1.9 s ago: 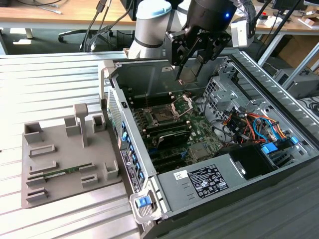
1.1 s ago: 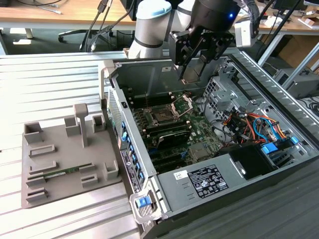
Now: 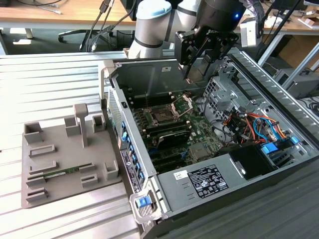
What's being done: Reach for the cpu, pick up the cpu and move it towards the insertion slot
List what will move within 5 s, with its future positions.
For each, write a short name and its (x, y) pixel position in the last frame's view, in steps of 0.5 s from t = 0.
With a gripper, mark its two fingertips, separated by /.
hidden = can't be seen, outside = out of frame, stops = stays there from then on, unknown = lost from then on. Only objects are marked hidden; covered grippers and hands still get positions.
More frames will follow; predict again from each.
square metallic CPU: (195, 75) (197, 75) (199, 75) (201, 75) (203, 75) (205, 74) (207, 74) (210, 74) (212, 74) (214, 73) (216, 73)
gripper: (200, 73)/(184, 76) (202, 73)/(186, 75) (204, 73)/(188, 75) (206, 72)/(191, 75) (208, 72)/(193, 75) (210, 72)/(195, 75) (212, 72)/(196, 74) (214, 72)/(199, 74) (217, 72)/(202, 74) (219, 71)/(204, 74) (220, 71)/(205, 74)

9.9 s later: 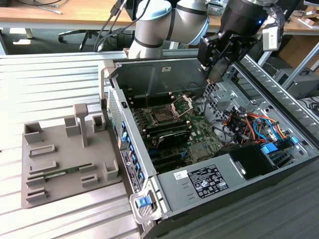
square metallic CPU: (215, 76) (214, 76) (213, 77) (213, 77) (212, 78) (212, 78) (211, 78) (211, 79) (210, 79) stops
gripper: (219, 74)/(204, 76) (218, 74)/(204, 77) (218, 74)/(203, 77) (217, 75)/(203, 77) (217, 75)/(202, 78) (216, 76)/(202, 78) (216, 76)/(201, 78) (215, 76)/(201, 79) (215, 77)/(200, 79) stops

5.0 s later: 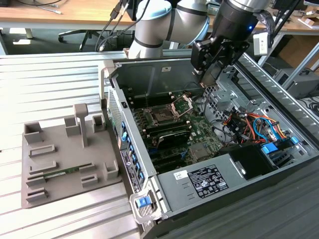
square metallic CPU: (208, 80) (208, 80) (207, 80) (206, 80) (205, 80) (204, 80) (203, 81) (202, 81) (201, 82) (201, 83) (199, 83)
gripper: (212, 77)/(198, 80) (212, 77)/(197, 80) (211, 78)/(197, 80) (210, 78)/(195, 80) (209, 78)/(195, 80) (208, 78)/(194, 81) (207, 78)/(193, 81) (207, 79)/(192, 81) (206, 80)/(192, 82) (205, 80)/(191, 83) (203, 80)/(189, 83)

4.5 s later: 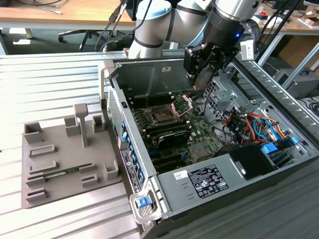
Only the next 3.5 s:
square metallic CPU: (201, 83) (199, 83) (197, 83) (195, 83) (194, 84) stops
gripper: (205, 80)/(191, 83) (203, 80)/(189, 83) (201, 81)/(187, 83) (200, 81)/(186, 84) (199, 81)/(185, 84) stops

